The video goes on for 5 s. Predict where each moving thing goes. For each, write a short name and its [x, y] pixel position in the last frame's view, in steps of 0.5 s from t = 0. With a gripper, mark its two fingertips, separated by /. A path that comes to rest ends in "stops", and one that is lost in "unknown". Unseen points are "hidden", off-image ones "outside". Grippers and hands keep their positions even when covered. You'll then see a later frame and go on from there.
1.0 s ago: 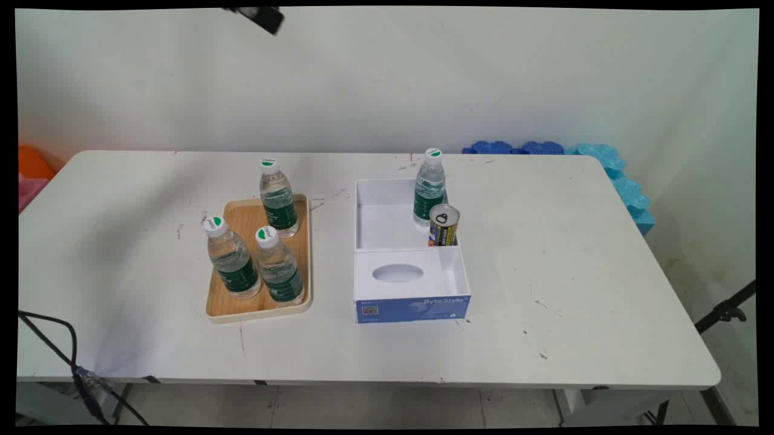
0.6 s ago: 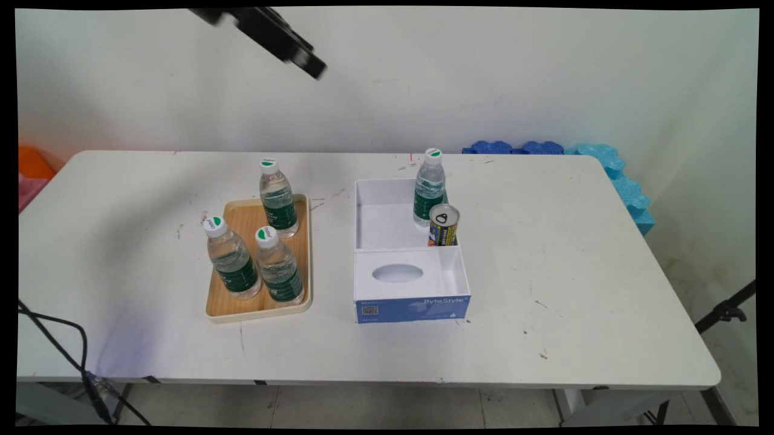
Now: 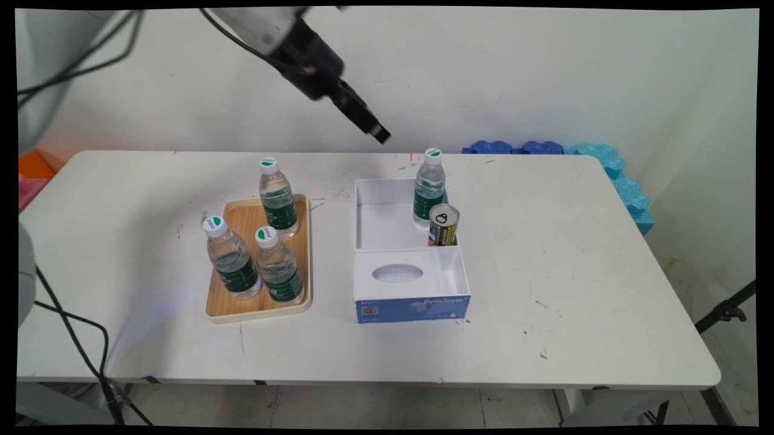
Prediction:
clear water bottle with green label: [429, 191] [429, 191] [429, 191] [430, 191] [429, 181] [404, 154] [341, 123] [281, 100] [237, 97] [206, 107] [201, 127]
black robot gripper: [383, 139]/[385, 130] [414, 170]/[412, 162] [433, 187]/[429, 176] [437, 192]/[434, 182] [436, 180]/[433, 172] [408, 153]/[407, 144] [341, 121]/[343, 110] [277, 97]/[281, 86] [230, 93]/[237, 83] [198, 102]/[205, 91] [192, 126]/[199, 114]

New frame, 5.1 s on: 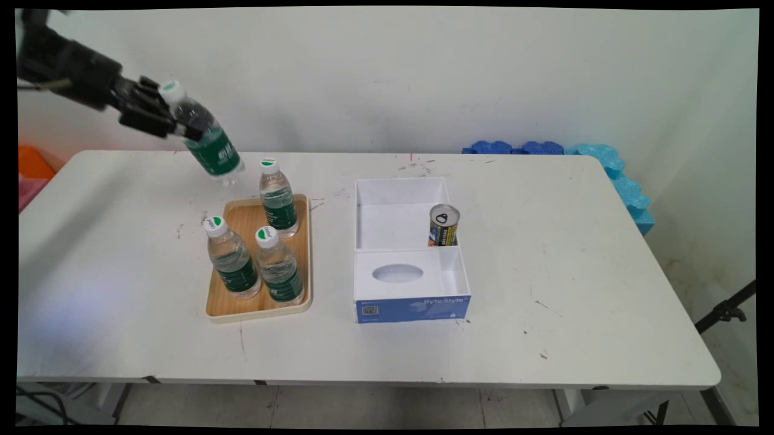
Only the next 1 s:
clear water bottle with green label: [206, 135] [224, 179] [233, 202]
black robot gripper: [197, 135]/[203, 123] [218, 179]/[225, 167] [231, 202]/[236, 188]

